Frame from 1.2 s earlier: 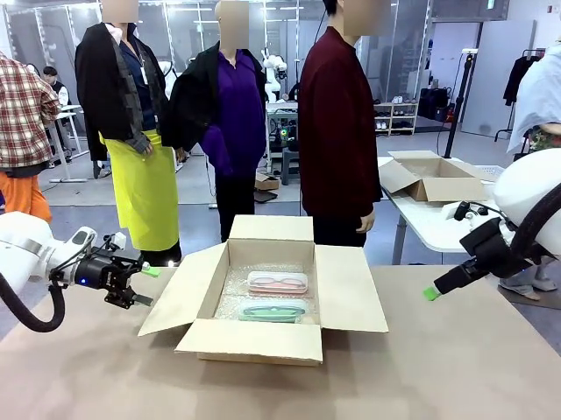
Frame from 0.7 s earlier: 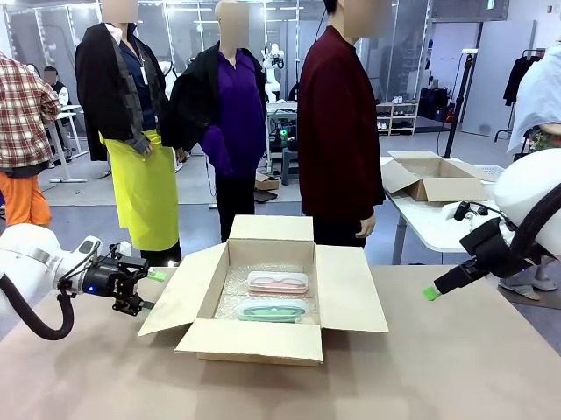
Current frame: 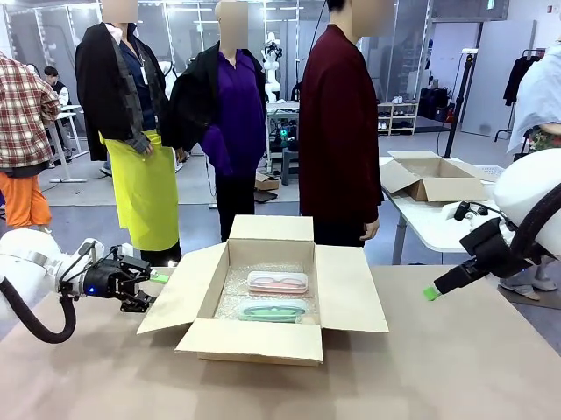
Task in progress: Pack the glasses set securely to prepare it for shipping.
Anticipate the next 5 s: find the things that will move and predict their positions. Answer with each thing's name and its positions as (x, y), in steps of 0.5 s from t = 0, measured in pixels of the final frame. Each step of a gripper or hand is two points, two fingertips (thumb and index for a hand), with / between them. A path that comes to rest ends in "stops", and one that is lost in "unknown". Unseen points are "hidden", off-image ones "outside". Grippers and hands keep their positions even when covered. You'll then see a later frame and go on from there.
cardboard box with glasses cases: (264, 292) (264, 292) (262, 291) (255, 289) (237, 288) (206, 291) (161, 293) (136, 297) (111, 300) stops
cardboard box with bubble wrap: (432, 178) (432, 178) (432, 178) (432, 178) (432, 178) (432, 178) (432, 178) (432, 178) (432, 178) (425, 174) (405, 181)
hand on the left: (375, 233)/(366, 239) (376, 234)/(367, 240) (375, 231)/(367, 238) (376, 230)/(367, 236) (378, 229)/(370, 235) (383, 224)/(374, 230) (389, 216)/(381, 222) (403, 198)/(398, 208) (417, 179)/(415, 193) (397, 175)/(396, 187) (368, 180)/(364, 195)
hand on the right: outside outside outside outside outside outside outside outside (405, 161)/(411, 160) (395, 162)/(405, 160) (410, 158)/(423, 159)
robot's left gripper: (170, 287)/(170, 297) (171, 288)/(170, 293) (169, 284)/(169, 285) (162, 273)/(162, 274) (144, 278)/(144, 279) (113, 278)/(112, 279) (70, 275)/(69, 276) (32, 274)/(30, 274) (20, 267)/(19, 267) (26, 264)/(25, 264) (25, 265)/(24, 265)

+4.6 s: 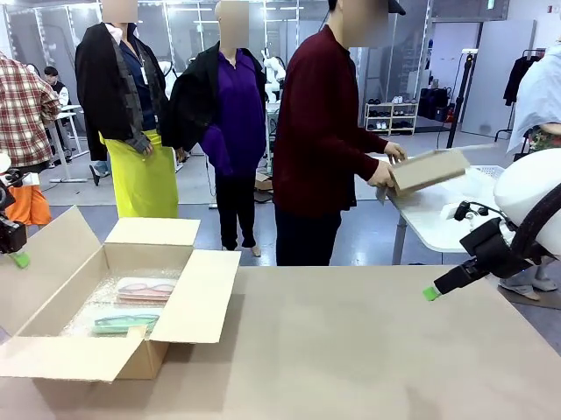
cardboard box with bubble wrap: (424, 172) (400, 184) (362, 222) (331, 256) (325, 264) (314, 275) (293, 307) (288, 312) stops
hand on the left: (393, 174)/(392, 186) (362, 182)/(358, 198) (316, 207)/(307, 225) (275, 226)/(262, 242) (260, 208)/(245, 213) (255, 190)/(241, 194) (234, 216)/(227, 220) (249, 226)/(250, 231) (303, 228)/(299, 234) (357, 230)/(347, 236) (371, 228)/(361, 234)
hand on the right: (393, 162)/(404, 160) (415, 157)/(428, 159) (394, 191)/(407, 187) (375, 219)/(387, 211) (364, 223)/(376, 215) (354, 225)/(366, 218) (341, 241)/(352, 239) (344, 241)/(350, 250) outside outside outside
robot's left gripper: (25, 265)/(24, 265) (25, 265)/(24, 265) (31, 264)/(18, 264) (12, 241)/outside (8, 221)/outside (12, 223)/outside stops

